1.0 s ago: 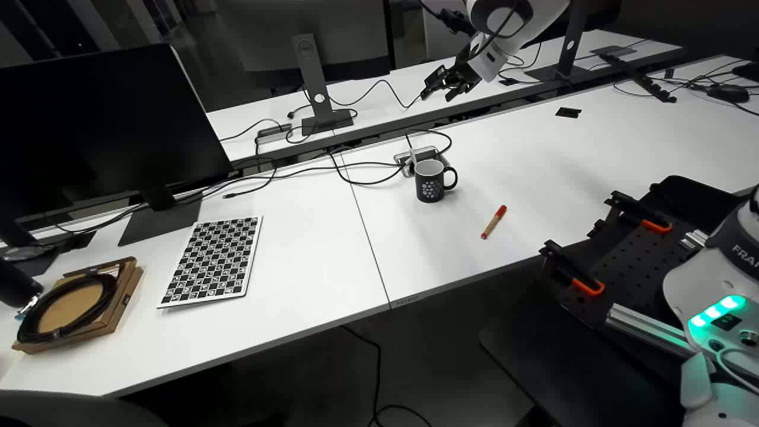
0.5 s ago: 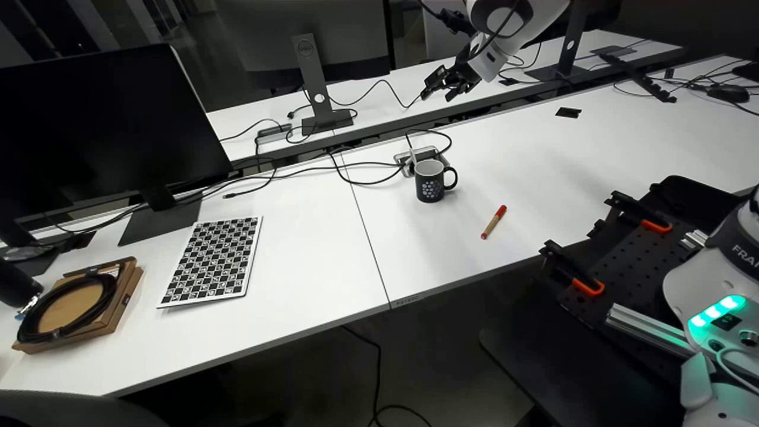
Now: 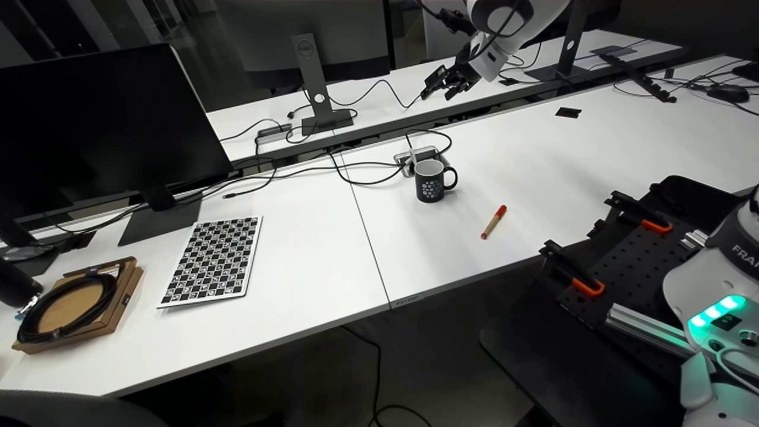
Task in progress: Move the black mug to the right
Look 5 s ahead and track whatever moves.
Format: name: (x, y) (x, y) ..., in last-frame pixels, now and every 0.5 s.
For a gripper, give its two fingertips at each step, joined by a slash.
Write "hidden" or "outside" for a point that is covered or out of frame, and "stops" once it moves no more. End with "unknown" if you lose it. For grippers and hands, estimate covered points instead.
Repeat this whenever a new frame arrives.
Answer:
gripper: (423, 99)/(445, 99) (416, 99)/(429, 94) (423, 114)/(425, 102) (429, 130)/(423, 112) (445, 146)/(432, 127) (446, 149)/(433, 130) (453, 161)/(435, 142) (450, 170)/(429, 151) (454, 186)/(431, 169) (451, 190)/(429, 175) (438, 186)/(428, 179)

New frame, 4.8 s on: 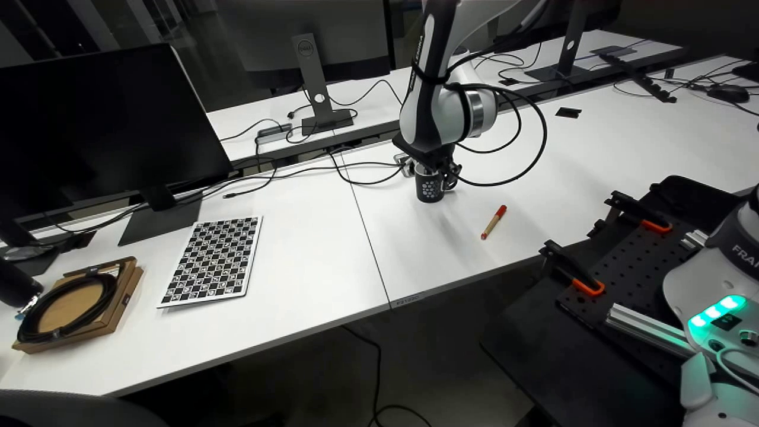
black mug: (432, 180) (428, 179) (427, 176) (436, 158) (460, 147) (490, 151) (500, 165) stops
gripper: (443, 189)/(427, 178) (434, 183)/(432, 181) (435, 182)/(433, 180) (443, 163)/(441, 161) (467, 142)/(465, 140) (494, 156)/(492, 155) (501, 168)/(500, 166) (501, 168)/(501, 166) (498, 171)/(498, 164) (492, 157)/(495, 140) (479, 136)/(478, 115)

